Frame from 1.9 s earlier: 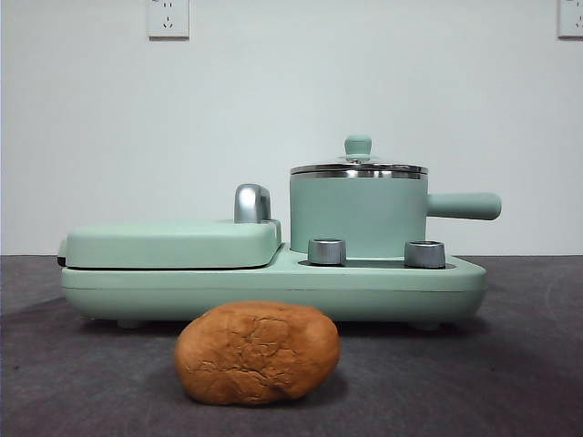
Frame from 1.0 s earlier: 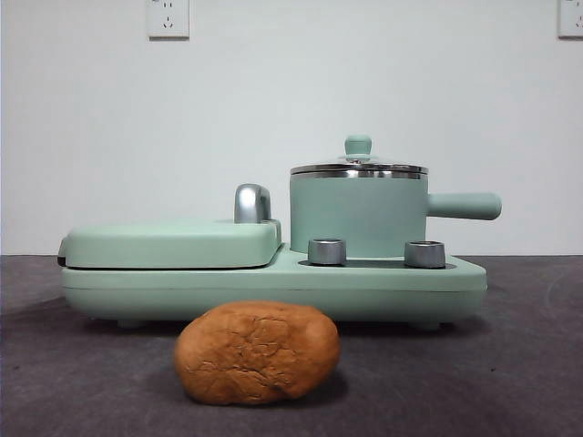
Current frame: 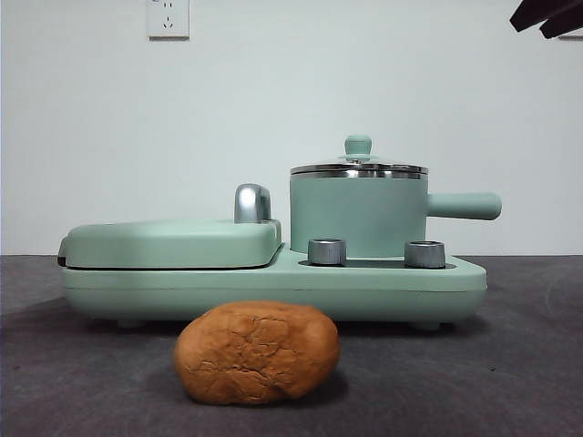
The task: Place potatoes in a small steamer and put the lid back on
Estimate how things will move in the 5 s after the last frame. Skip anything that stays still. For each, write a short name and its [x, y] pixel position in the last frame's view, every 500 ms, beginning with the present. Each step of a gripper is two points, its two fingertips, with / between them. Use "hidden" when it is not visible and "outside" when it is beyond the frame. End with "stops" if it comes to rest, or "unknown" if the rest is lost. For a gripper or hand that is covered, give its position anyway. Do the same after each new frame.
glass lid with green knob: [359, 160] [359, 160] [359, 160] [359, 160] [359, 160] [359, 160] [359, 160] [359, 160] [358, 160] [357, 160] [350, 112]
left gripper: outside outside outside outside [330, 102]/[356, 94] [341, 124]/[368, 117] [345, 135]/[371, 127] [349, 149]/[376, 142] [364, 153]/[377, 148] [366, 151]/[376, 147] [358, 98]/[368, 93]

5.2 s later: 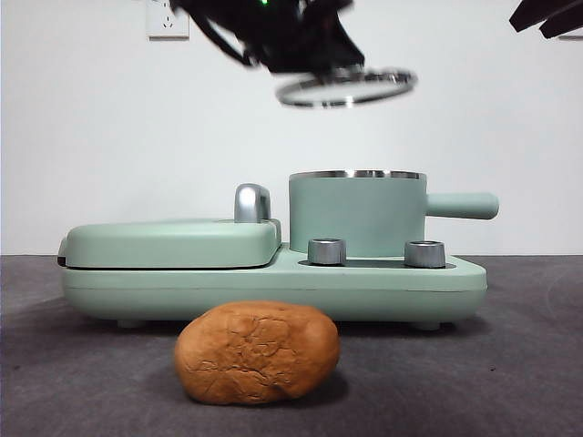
brown potato: [258, 352] [258, 352] [258, 352] [258, 352] [258, 352] [258, 352] [272, 356] [359, 283] [469, 145] [461, 102] [387, 81]
glass lid with green knob: [346, 84] [296, 24] [236, 5] [195, 6] [190, 6] [188, 7] [187, 7] [186, 8] stops
right gripper: [513, 27]/[543, 35] [511, 26]/[541, 34] [470, 24]/[496, 38] [381, 67]/[404, 85] [285, 193]/[311, 196] [256, 309]/[282, 293] [274, 367]/[295, 344] [371, 293]/[380, 281] [476, 149]/[480, 153] [462, 104]/[474, 106] [386, 81]/[408, 80]

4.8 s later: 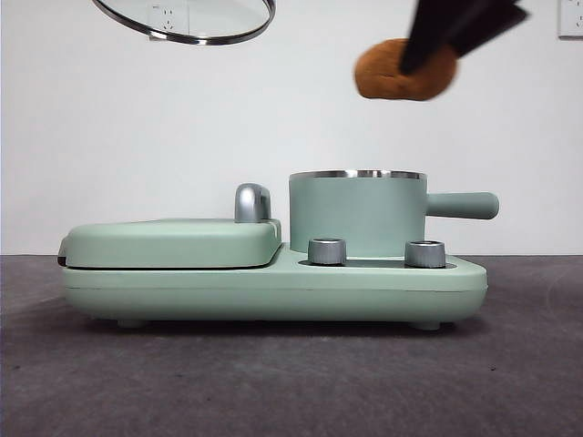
brown potato: [406, 70] [356, 100] [361, 177] hidden hidden hidden hidden hidden hidden hidden hidden
glass lid with green knob: [183, 9] [182, 11] [182, 11] [182, 11] [180, 14] [179, 15] [202, 21] [254, 61] [307, 113] [331, 134] [344, 143]
left gripper: outside outside outside outside outside outside outside [299, 68]/[307, 63] [319, 96]/[328, 91] [342, 119]/[351, 113] [353, 130]/[363, 124]
right gripper: [405, 70]/[428, 69] [353, 100]/[375, 99] [355, 179]/[375, 178] [349, 199]/[379, 198] [350, 77]/[383, 84] [409, 8]/[436, 18] outside outside outside outside outside

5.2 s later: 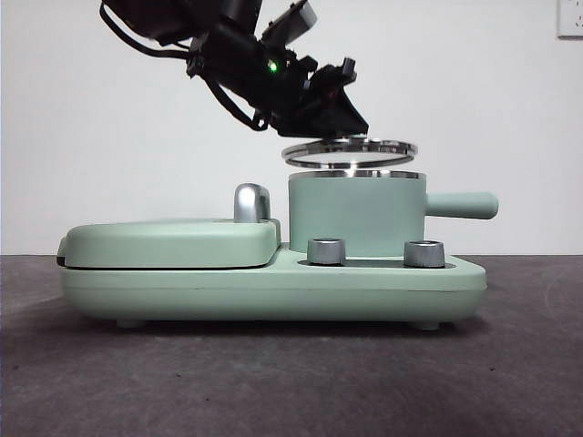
glass lid with green knob: [350, 147] [353, 155] [359, 158] stops
left gripper: [358, 135]/[368, 129] [361, 145]/[371, 139] [367, 151]/[377, 146] [367, 153]/[378, 148] [352, 151]/[387, 144] [292, 105]/[328, 86] [174, 46]/[210, 16] [64, 63]/[101, 27] [47, 66]/[56, 56] [47, 66]/[51, 57] outside

